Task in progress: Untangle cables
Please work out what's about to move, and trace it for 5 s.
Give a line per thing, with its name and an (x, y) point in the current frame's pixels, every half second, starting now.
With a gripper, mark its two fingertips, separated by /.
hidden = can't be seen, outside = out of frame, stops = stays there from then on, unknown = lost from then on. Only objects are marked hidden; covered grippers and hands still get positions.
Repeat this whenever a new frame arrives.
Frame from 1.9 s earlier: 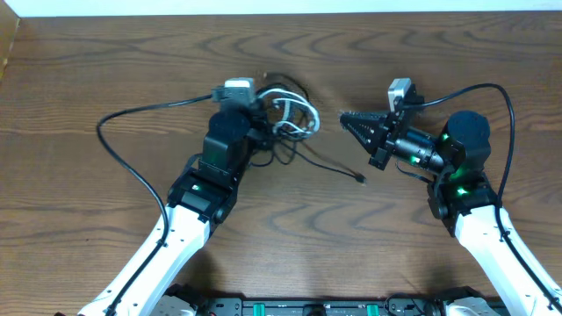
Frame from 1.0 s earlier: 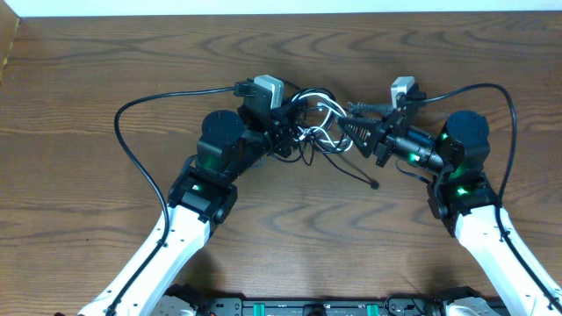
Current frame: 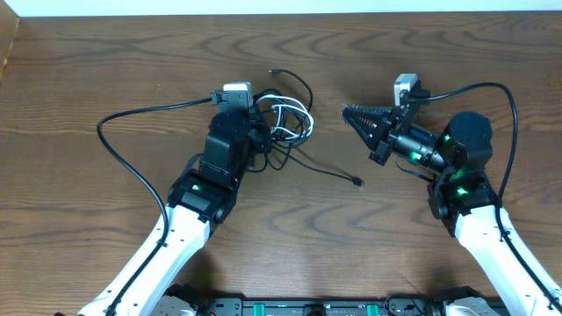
white cable: (288, 118) (310, 114) (320, 112) (310, 114) (301, 116) (301, 109) (306, 96) (312, 83) (320, 87) (326, 99) (325, 105)
black cable with silver plug: (290, 111) (308, 109) (316, 107) (307, 107) (298, 107) (298, 101) (305, 91) (311, 81) (316, 86) (318, 94) (317, 98)
black cable: (290, 149) (305, 142) (311, 140) (304, 142) (298, 144) (296, 137) (297, 124) (298, 111) (304, 118) (308, 127) (308, 132)
robot's left gripper: (255, 105)/(257, 105) (283, 96)/(286, 97) (294, 93)/(296, 94) (266, 104)/(268, 104) (258, 102)/(260, 102) (275, 91)/(278, 91) (278, 75)/(280, 75) (277, 66)/(280, 66) (289, 76)/(291, 76) (295, 83)/(298, 83) (295, 83)/(298, 83)
robot's right gripper: (345, 112)/(345, 112) (339, 121)/(351, 109) (342, 117)/(346, 113) (343, 112)/(343, 112) (338, 120)/(346, 111) (335, 124)/(343, 115) (338, 122)/(346, 114) (328, 115)/(343, 106) (334, 104)/(348, 102) (358, 118)/(370, 124) (387, 120)/(400, 133)

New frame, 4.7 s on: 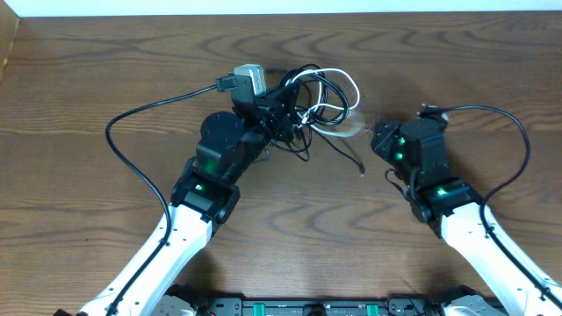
white cable: (328, 105) (323, 104) (319, 103) (321, 109) (329, 124) (334, 131) (329, 146) (327, 159) (329, 171) (332, 172) (334, 172)
black cable with silver plug: (319, 97) (316, 99) (314, 101) (314, 105) (319, 111) (322, 120) (321, 133) (323, 144) (326, 153) (330, 152) (344, 150)
black cable: (308, 130) (308, 133) (308, 135) (310, 140) (315, 149) (317, 154) (314, 156) (315, 161) (319, 168) stops
robot's left gripper: (295, 83)/(298, 83) (295, 83)/(298, 83) (295, 88)/(297, 88) (301, 93)/(303, 94) (314, 103)/(316, 104) (313, 111)/(314, 113) (309, 116)/(309, 119) (313, 135)/(314, 138) (322, 153)/(321, 156) stops
robot's right gripper: (380, 123)/(391, 133) (385, 118)/(401, 133) (355, 98)/(383, 110) (337, 101)/(363, 103) (336, 103)/(363, 105) (357, 105)/(381, 110) (355, 119)/(381, 109) (333, 155)/(348, 121) (319, 162)/(327, 133) (324, 142)/(324, 142) (375, 122)/(375, 122)

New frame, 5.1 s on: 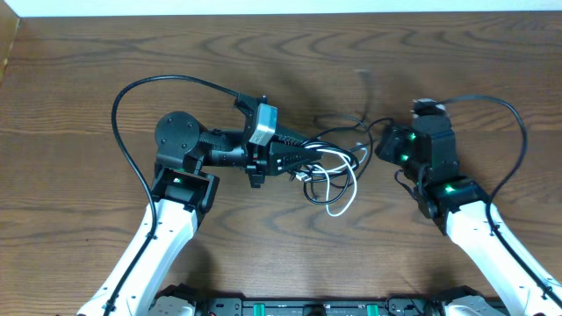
white cable: (334, 173) (336, 170) (332, 170) (325, 143) (319, 121) (314, 115) (309, 110) (310, 110) (313, 112) (317, 117) (307, 113)
black cable with silver plug: (348, 150) (351, 148) (350, 147) (340, 125) (332, 107) (330, 104) (327, 102) (328, 103) (331, 104) (332, 105) (326, 104)
black cable: (323, 170) (323, 170) (323, 169) (309, 153) (298, 140) (298, 139) (296, 137) (297, 138) (299, 139) (300, 142) (292, 140)
robot's left gripper: (322, 152)/(321, 155) (322, 152)/(322, 155) (322, 145)/(322, 149) (317, 119)/(318, 121) (294, 91)/(295, 91) (290, 88)/(291, 89) (285, 86)/(286, 86) (285, 84)/(287, 84) (292, 89)/(293, 89) (294, 94)/(296, 94) (288, 93)/(289, 93)
robot's right gripper: (389, 128)/(389, 128) (389, 104)/(418, 127) (357, 108)/(390, 108) (351, 114)/(384, 108) (355, 109)/(388, 107) (355, 106)/(388, 105) (350, 113)/(382, 106) (343, 136)/(374, 114) (343, 137)/(374, 116) (326, 166)/(347, 132) (352, 156)/(367, 125)

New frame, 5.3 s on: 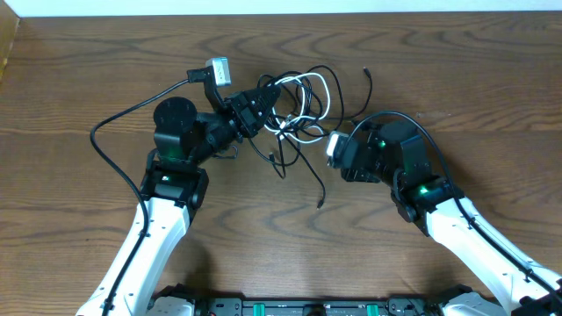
white cable: (300, 111) (302, 123) (299, 120) (280, 116) (276, 114) (278, 111) (289, 101) (300, 102) (311, 111) (320, 124) (321, 131)
black cable with silver plug: (322, 103) (326, 110) (322, 108) (327, 139) (328, 144) (327, 143) (331, 140) (334, 138) (338, 138) (343, 146) (344, 148)
black cable: (286, 139) (289, 147) (284, 147) (269, 142) (266, 140) (268, 138) (280, 132) (286, 130) (291, 129) (298, 131) (300, 133)
robot's left gripper: (278, 89)/(279, 89) (286, 99)/(288, 99) (281, 98)/(282, 99) (259, 95)/(260, 95) (260, 96)/(261, 96) (252, 87)/(253, 87) (265, 79)/(266, 79) (278, 81)/(281, 81) (293, 86)/(295, 87) (306, 103)/(308, 105) (309, 110)/(310, 112)
robot's right gripper: (337, 156)/(349, 123) (328, 147)/(328, 146) (352, 132)/(352, 132) (419, 134)/(419, 134) (372, 137)/(404, 109) (347, 165)/(357, 126) (330, 181)/(333, 142) (323, 151)/(332, 112) (331, 111)/(340, 89) (340, 102)/(346, 78) (334, 106)/(338, 82)

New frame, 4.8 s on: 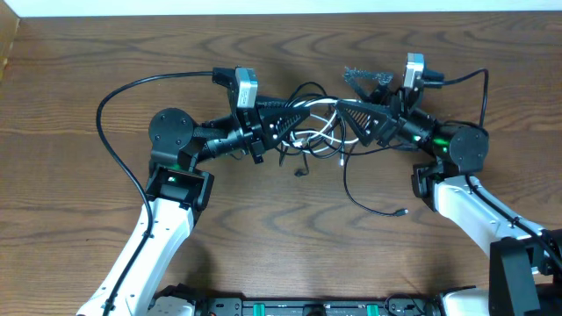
white cable: (321, 130) (321, 132) (320, 132) (325, 131) (332, 131) (340, 131) (342, 130) (340, 130) (339, 131) (333, 134) (329, 137)
black cable with silver plug: (344, 148) (344, 148) (344, 148) (349, 146) (355, 145) (360, 143) (362, 140) (362, 138) (362, 136) (352, 140) (346, 142)
black cable: (300, 133) (299, 133) (298, 134) (303, 138) (309, 141) (313, 144) (310, 146) (298, 148) (287, 149) (270, 148) (258, 147)
robot's left gripper: (309, 109)/(310, 111) (309, 110)/(310, 112) (308, 109)/(309, 111) (303, 104)/(316, 130) (300, 118)/(316, 142) (297, 136)/(313, 158) (289, 152)/(301, 163) (258, 152)/(272, 156) (223, 146)/(231, 146) (187, 142)/(192, 141) (155, 146)/(158, 144)
robot's right gripper: (339, 105)/(344, 77) (329, 102)/(330, 94) (328, 99)/(328, 99) (338, 95)/(338, 95) (359, 93)/(359, 93) (364, 93)/(364, 93) (368, 93)/(368, 93) stops

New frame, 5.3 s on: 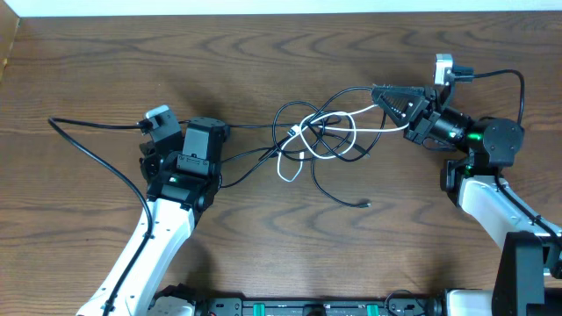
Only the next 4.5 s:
white cable: (328, 139) (340, 136) (351, 134) (351, 136) (352, 149) (355, 164) (359, 174) (378, 194) stops
black cable with silver plug: (344, 141) (348, 142) (352, 142) (352, 144) (356, 153) (361, 164) (366, 167) (379, 168) stops
black cable: (255, 147) (272, 156) (288, 163) (293, 165) (297, 172) (300, 182) (302, 185) (306, 193) stops
robot's left gripper: (144, 146)/(147, 145) (188, 147)/(204, 143) (228, 153)/(262, 151) (252, 136)/(286, 150) (271, 131)/(303, 152) (285, 129)/(317, 156) (295, 136)/(324, 164) (296, 143)/(325, 168) (301, 156)/(328, 181) (309, 185)/(327, 211)
robot's right gripper: (375, 93)/(375, 93) (377, 93)/(377, 93) (378, 92)/(378, 92) (377, 94)/(377, 94) (372, 99)/(373, 98) (361, 104)/(361, 103) (352, 117)/(356, 92) (367, 107)/(378, 102) (379, 102)/(392, 105) (379, 101)/(394, 104)

